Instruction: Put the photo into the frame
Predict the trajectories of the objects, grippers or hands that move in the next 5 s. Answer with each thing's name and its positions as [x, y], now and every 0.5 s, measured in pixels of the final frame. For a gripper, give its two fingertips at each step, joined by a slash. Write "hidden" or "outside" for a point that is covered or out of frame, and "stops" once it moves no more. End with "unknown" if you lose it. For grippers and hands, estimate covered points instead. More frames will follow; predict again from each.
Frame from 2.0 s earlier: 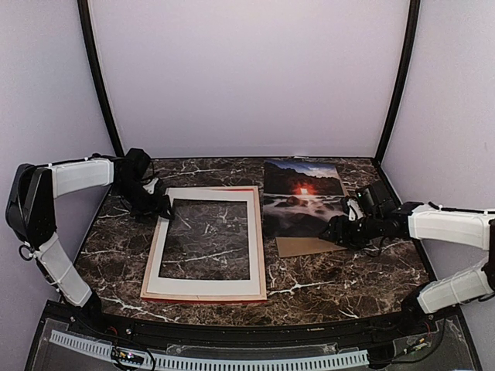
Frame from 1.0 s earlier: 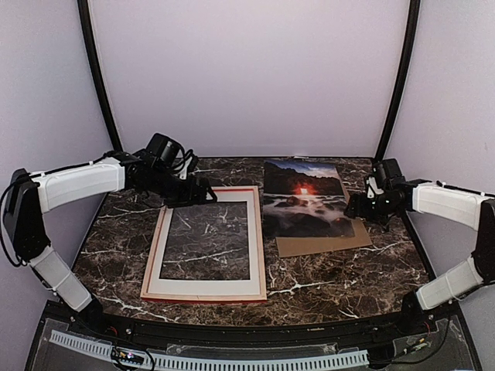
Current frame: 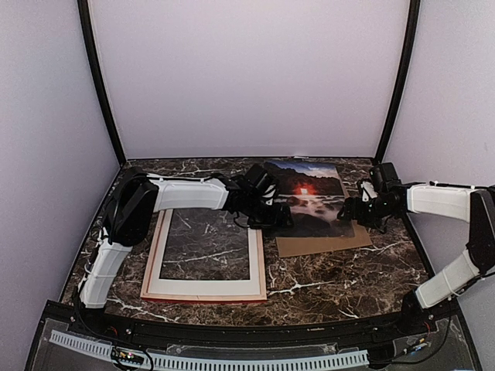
sunset landscape photo: [304, 197] [304, 197] [304, 197] [304, 197] [308, 198] [303, 198] [291, 189] [280, 180] [231, 153] [202, 162] [222, 202]
wooden picture frame: [208, 240] [206, 239] [202, 239] [197, 239] stops
white mat border: [208, 240] [206, 240] [202, 239] [197, 239] stops
robot's left gripper: [271, 227]/[292, 226] [265, 222]/[287, 221] [258, 219]/[281, 218] [260, 219]/[282, 218] [267, 222]/[285, 216] [270, 223]/[281, 217] [275, 220]/[276, 219] [264, 205]/[264, 205] [206, 166]/[206, 166] [205, 174]/[206, 174] [274, 226]/[275, 226]
robot's right gripper: [339, 216]/[358, 221] [338, 217]/[358, 222] [336, 222]/[356, 227] [334, 223]/[352, 227] [334, 225]/[350, 230] [334, 226]/[350, 231] [335, 229]/[353, 234] [338, 215]/[357, 221] [335, 210]/[356, 216] [324, 205]/[345, 212] [321, 202]/[340, 212]

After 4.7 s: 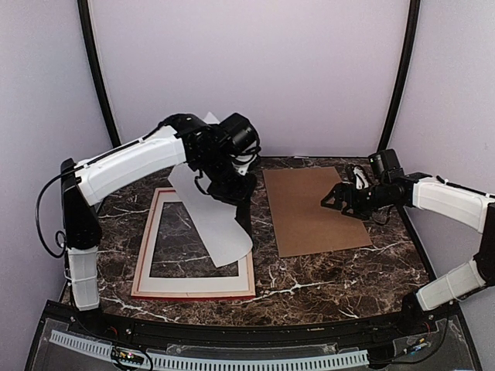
sunset landscape photo: [212, 193] [231, 210] [250, 227] [258, 234] [255, 236] [259, 234] [262, 233] [262, 233] [265, 232] [270, 227] [248, 220]
wooden picture frame: [197, 239] [197, 239] [197, 239] [197, 239] [197, 239] [197, 239] [197, 239] [197, 239] [205, 239] [231, 242] [232, 242]
white mat border: [197, 239] [197, 239] [197, 239] [197, 239] [197, 239] [197, 239] [197, 239] [197, 239] [205, 239] [231, 242] [232, 242]
robot's left gripper: [247, 206]/[248, 207] [288, 235]/[289, 235] [296, 245]/[298, 245] [299, 249]/[302, 249] [296, 253]/[306, 253] [250, 232]/[266, 234] [162, 213]/[183, 209] [138, 227]/[157, 220] [154, 231]/[170, 223] [176, 240]/[192, 232] [148, 213]/[165, 203]
robot's right gripper: [322, 204]/[342, 212] [317, 200]/[335, 211] [307, 205]/[323, 218] [299, 219]/[307, 226] [302, 225]/[302, 226] [303, 221]/[303, 221] [303, 217]/[304, 218] [303, 219]/[304, 219] [304, 215]/[304, 215] [306, 196]/[306, 197] [270, 170]/[270, 171]

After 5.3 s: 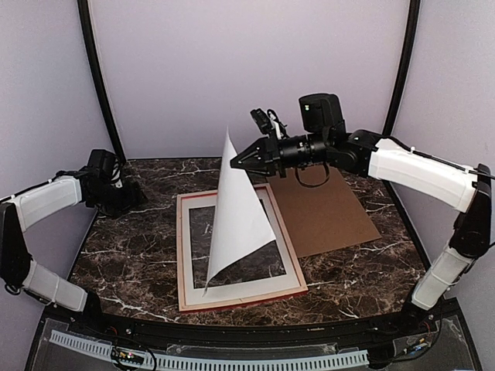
sunset landscape photo: [234, 216] [215, 219] [226, 241] [230, 240] stops
robot's left gripper: [129, 211]/[147, 200] [126, 212]/[145, 202] [131, 216]/[151, 205] [133, 218]/[154, 206] stops
robot's right gripper: [232, 165]/[233, 165] [253, 200]/[253, 200] [265, 227]/[266, 227] [270, 226]/[271, 226] [273, 226]/[273, 226] [274, 227]/[274, 227] [273, 225]/[273, 225] [272, 225]/[274, 226] [270, 227]/[273, 229] [269, 226]/[277, 228] [274, 221]/[288, 223]

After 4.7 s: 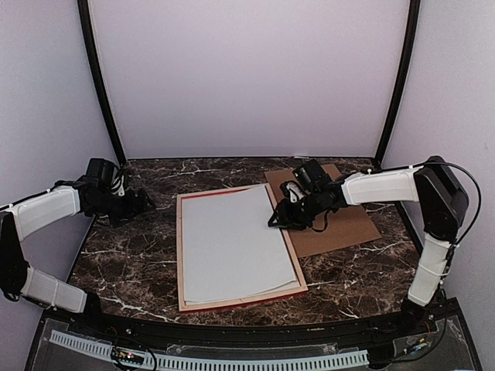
sunset landscape photo: [233, 242] [233, 243] [233, 243] [233, 243] [233, 243] [234, 243] [233, 243] [218, 243] [214, 243] stops
wooden picture frame: [232, 242] [232, 242] [232, 242] [232, 242] [232, 242] [234, 242] [233, 243] [218, 243] [214, 243] stops
robot's left gripper: [133, 219]/[155, 207] [144, 224]/[166, 214] [167, 246]/[191, 240] [174, 271]/[200, 270] [171, 280]/[200, 283] [176, 280]/[207, 285] [172, 278]/[204, 284] [159, 262]/[192, 266] [168, 234]/[200, 237] [225, 213]/[255, 216] [270, 221]/[297, 224]
robot's right gripper: [269, 225]/[280, 227] [280, 221]/[297, 221] [290, 237]/[306, 237] [290, 252]/[306, 252] [288, 263]/[303, 262] [286, 263]/[301, 263] [285, 265]/[300, 264] [264, 275]/[279, 274] [272, 243]/[296, 241] [343, 203]/[366, 211] [359, 204]/[380, 214]

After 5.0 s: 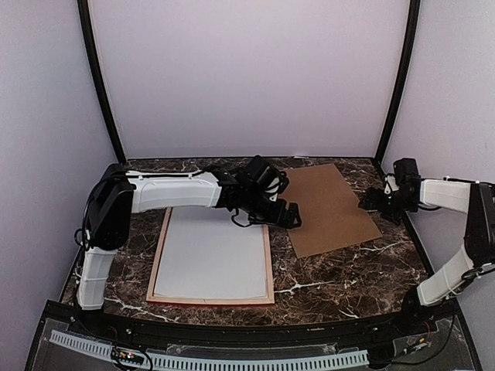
brown backing board: [319, 206] [319, 206] [319, 206] [319, 206] [318, 206] [317, 206] [315, 199] [312, 195] [302, 192] [293, 192] [286, 193]
robot's left gripper: [273, 222]/[300, 224] [283, 229]/[309, 229] [285, 232]/[312, 231] [281, 233]/[309, 234] [280, 235]/[308, 235] [281, 236]/[308, 233] [276, 239]/[304, 237] [282, 245]/[310, 241] [281, 252]/[309, 249] [276, 210]/[304, 204] [256, 172]/[282, 161]
robot's right gripper: [359, 205]/[381, 215] [361, 208]/[382, 219] [360, 213]/[380, 223] [358, 211]/[377, 222] [356, 212]/[373, 223] [360, 215]/[373, 225] [363, 194]/[370, 201] [345, 183]/[351, 190] [323, 177]/[332, 186] [305, 182]/[316, 192] [293, 185]/[305, 193]

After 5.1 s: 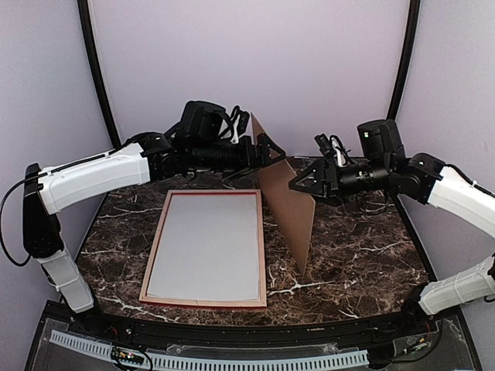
brown backing board: [284, 194] [275, 207] [285, 210] [291, 210] [297, 210] [300, 208] [290, 213] [280, 218] [278, 221] [273, 225] [269, 226]
robot's left gripper: [258, 167]/[284, 155] [256, 168]/[280, 157] [254, 182]/[269, 177] [254, 199]/[263, 196] [265, 206]/[269, 205] [269, 203]/[271, 202] [254, 202]/[255, 202] [237, 213]/[237, 212] [232, 211]/[233, 210] [224, 217]/[224, 216] [217, 219]/[217, 218]
robot's right gripper: [290, 186]/[302, 195] [279, 191]/[292, 198] [283, 204]/[297, 210] [291, 211]/[305, 217] [314, 210]/[332, 217] [330, 211]/[351, 218] [332, 200]/[351, 207] [323, 217]/[337, 225] [320, 216]/[327, 222] [321, 217]/[323, 221] [320, 215]/[321, 218]

